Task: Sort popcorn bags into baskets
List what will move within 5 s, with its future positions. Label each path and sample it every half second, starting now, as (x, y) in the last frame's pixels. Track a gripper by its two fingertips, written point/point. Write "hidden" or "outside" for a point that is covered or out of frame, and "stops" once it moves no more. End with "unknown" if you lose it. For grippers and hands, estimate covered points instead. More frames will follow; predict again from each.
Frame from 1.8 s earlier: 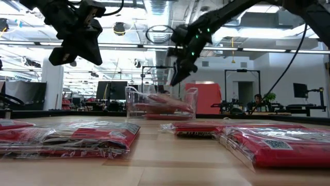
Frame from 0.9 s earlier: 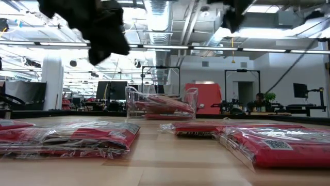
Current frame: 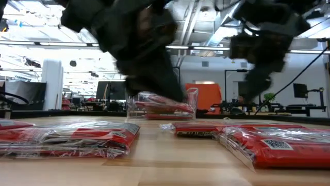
red popcorn bag: (229, 129) (235, 130) (243, 129) (253, 128) (254, 127) (251, 126) (229, 104) (203, 77) (168, 65) (168, 96) (165, 103)
red popcorn bag: (284, 146) (289, 147) (293, 149) (295, 149) (293, 149) (290, 148) (288, 148) stops
robot's left gripper: (189, 94)/(189, 94) (182, 132)/(182, 132) (182, 149)/(182, 149) (185, 146)/(185, 146) (187, 141)/(187, 141) (190, 138)/(190, 138) (193, 132)/(193, 132) (162, 46)/(162, 46) (131, 14)/(131, 14) (114, 30)/(114, 30) (110, 34)/(111, 32)
robot's right gripper: (249, 91)/(246, 103) (237, 102)/(234, 114) (240, 106)/(235, 117) (263, 108)/(250, 121) (264, 118)/(256, 131) (257, 119)/(251, 131) (247, 124)/(247, 124) (213, 83)/(213, 83) (173, 62)/(173, 62) (169, 88)/(169, 88) (170, 84)/(167, 84)

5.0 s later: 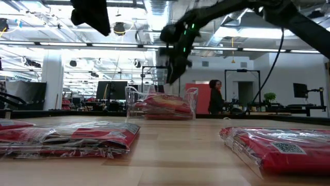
red popcorn bag: (8, 126) (8, 125) (8, 125) (27, 126) (105, 127) (137, 124) (139, 124) (142, 123) (144, 123) stops
red popcorn bag: (67, 139) (69, 139) (71, 139) (98, 137) (187, 130) (208, 129) (210, 129) (214, 129) (221, 128) stops
robot's left gripper: (110, 34)/(111, 32) (39, 66)/(39, 65) outside outside (89, 131)/(89, 131) (115, 127)/(115, 127) (121, 125)/(121, 125) (128, 121)/(128, 121) (134, 119)/(134, 119) (142, 126)/(142, 126) (147, 121)/(147, 121)
robot's right gripper: (170, 84)/(167, 84) (174, 9)/(170, 22) (176, 7)/(166, 27) (165, 30)/(159, 52) (140, 56)/(142, 70) (142, 103)/(153, 113) (163, 116)/(176, 121) (151, 113)/(166, 122) (135, 103)/(150, 117) (147, 113)/(153, 118) (155, 113)/(155, 113)

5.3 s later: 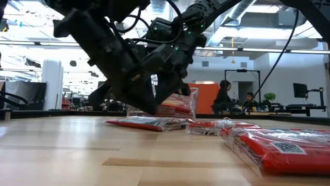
red popcorn bag: (148, 123) (148, 123) (148, 123) (150, 123) (154, 123) (158, 122) (161, 121) (161, 114) (159, 84) (157, 64) (160, 82)
red popcorn bag: (223, 128) (223, 128) (223, 128) (223, 128) (223, 128) (223, 128) (223, 128) (224, 128) (228, 128) (232, 128) (232, 128)
robot's left gripper: (159, 109)/(159, 109) (131, 62)/(131, 62) (126, 98)/(126, 98) (120, 125)/(120, 125) (125, 125)/(125, 125) (130, 123)/(130, 123) (135, 120)/(135, 120) (136, 119)/(136, 119) (146, 83)/(146, 83) (144, 60)/(144, 60) (138, 71)/(138, 71)
robot's right gripper: (157, 101)/(157, 101) (178, 82)/(180, 87) (174, 90)/(180, 100) (175, 94)/(181, 103) (172, 102)/(180, 111) (163, 113)/(173, 126) (160, 112)/(168, 124) (162, 116)/(162, 116) (169, 83)/(169, 83) (160, 60)/(160, 61) (167, 82)/(167, 82)

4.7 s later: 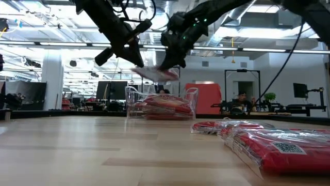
red popcorn bag: (155, 74) (164, 87) (163, 95) stops
red popcorn bag: (232, 128) (232, 128) (232, 128) (232, 128) (232, 128) (234, 127) (238, 126) (244, 126) (249, 126) (193, 97) (165, 67)
robot's left gripper: (144, 64)/(144, 64) (137, 72)/(137, 72) (137, 71)/(137, 71) (155, 56)/(155, 56) (206, 85)/(206, 85) (211, 118)/(211, 118) (197, 130)/(197, 130) (203, 150)/(203, 150) (205, 146)/(205, 146) (158, 80)/(158, 80) (128, 20)/(128, 20)
robot's right gripper: (160, 69)/(160, 69) (167, 82)/(167, 82) (166, 83)/(164, 81) (187, 50)/(186, 57) (241, 51)/(241, 62) (254, 97)/(266, 107) (245, 110)/(257, 121) (245, 118)/(255, 130) (258, 124)/(258, 125) (209, 91)/(209, 91) (174, 62)/(174, 62)

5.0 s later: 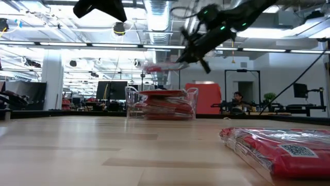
red popcorn bag: (165, 67) (162, 82) (160, 92) (160, 92) stops
red popcorn bag: (289, 150) (289, 150) (289, 150) (289, 150) (289, 150) (289, 150) (289, 149) (290, 147) (279, 136) (276, 137) (274, 138)
robot's left gripper: (128, 20)/(128, 20) (124, 25)/(124, 25) (124, 25)/(124, 25) (124, 24)/(124, 24) (183, 40)/(183, 40) (268, 48)/(268, 48) (246, 90)/(246, 90) (252, 130)/(252, 130) (214, 153)/(214, 153) stops
robot's right gripper: (174, 62)/(174, 62) (167, 82)/(167, 82) (170, 86)/(173, 88) (184, 67)/(192, 72) (247, 37)/(251, 45) outside outside outside (324, 85)/outside outside outside

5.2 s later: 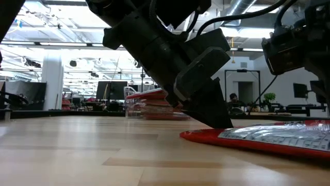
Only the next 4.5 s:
red popcorn bag: (273, 138) (253, 121) (219, 107) (185, 93) (165, 85) stops
robot's left gripper: (214, 150)/(214, 150) (181, 94)/(181, 94) (129, 2)/(129, 2) outside outside (116, 4)/(117, 2) (97, 6)/(97, 5) (95, 51)/(95, 51) (97, 55)/(97, 55) (97, 74)/(97, 74)
robot's right gripper: outside (286, 110)/(286, 110) (183, 67)/(183, 67) (179, 65)/(179, 65) (177, 85)/(177, 85) (173, 76)/(173, 75) (198, 26)/(196, 34) (237, 12)/(233, 22) (258, 31)/(256, 39) (250, 53)/(250, 60)

